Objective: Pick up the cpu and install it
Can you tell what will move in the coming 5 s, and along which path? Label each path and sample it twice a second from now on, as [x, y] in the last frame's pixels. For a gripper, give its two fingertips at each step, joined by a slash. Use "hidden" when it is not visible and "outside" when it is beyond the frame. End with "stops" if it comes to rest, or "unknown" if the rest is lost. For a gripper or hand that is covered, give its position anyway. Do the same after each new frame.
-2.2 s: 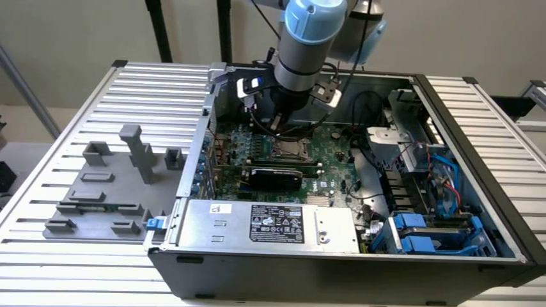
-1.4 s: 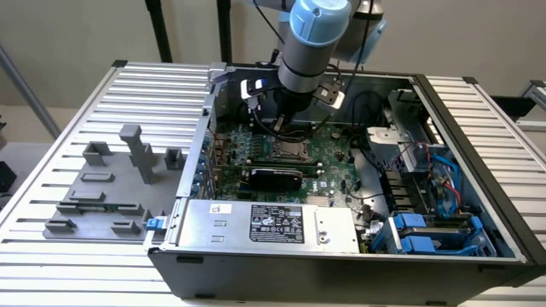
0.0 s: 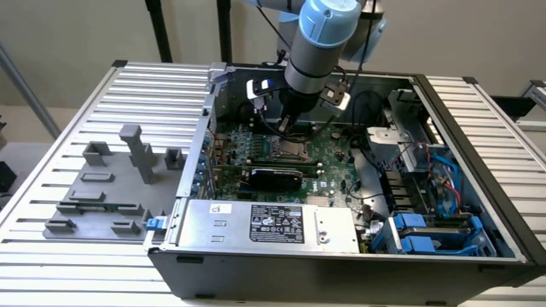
gripper: [284, 134]/[284, 134] [285, 135]/[285, 134] [287, 135]/[287, 135] [289, 136]/[289, 135] [290, 136]/[290, 136] [291, 137]/[291, 136] stops

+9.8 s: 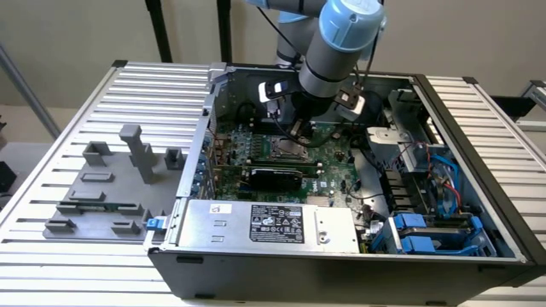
gripper: [293, 137]/[293, 137] [290, 137]/[290, 136] [287, 139]/[287, 138] [287, 141]/[287, 141] [287, 141]/[287, 141] [287, 141]/[287, 141] [287, 141]/[287, 140] [287, 137]/[287, 137] [283, 139]/[283, 138] stops

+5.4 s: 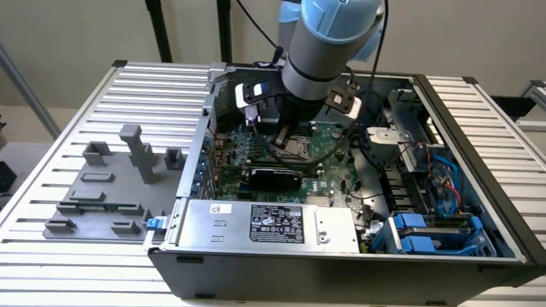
gripper: [281, 144]/[281, 143] [278, 145]/[278, 144] [276, 145]/[276, 145] [275, 147]/[275, 147] [274, 149]/[274, 149] [272, 151]/[272, 151] [269, 154]/[270, 154] [269, 156]/[269, 156] stops

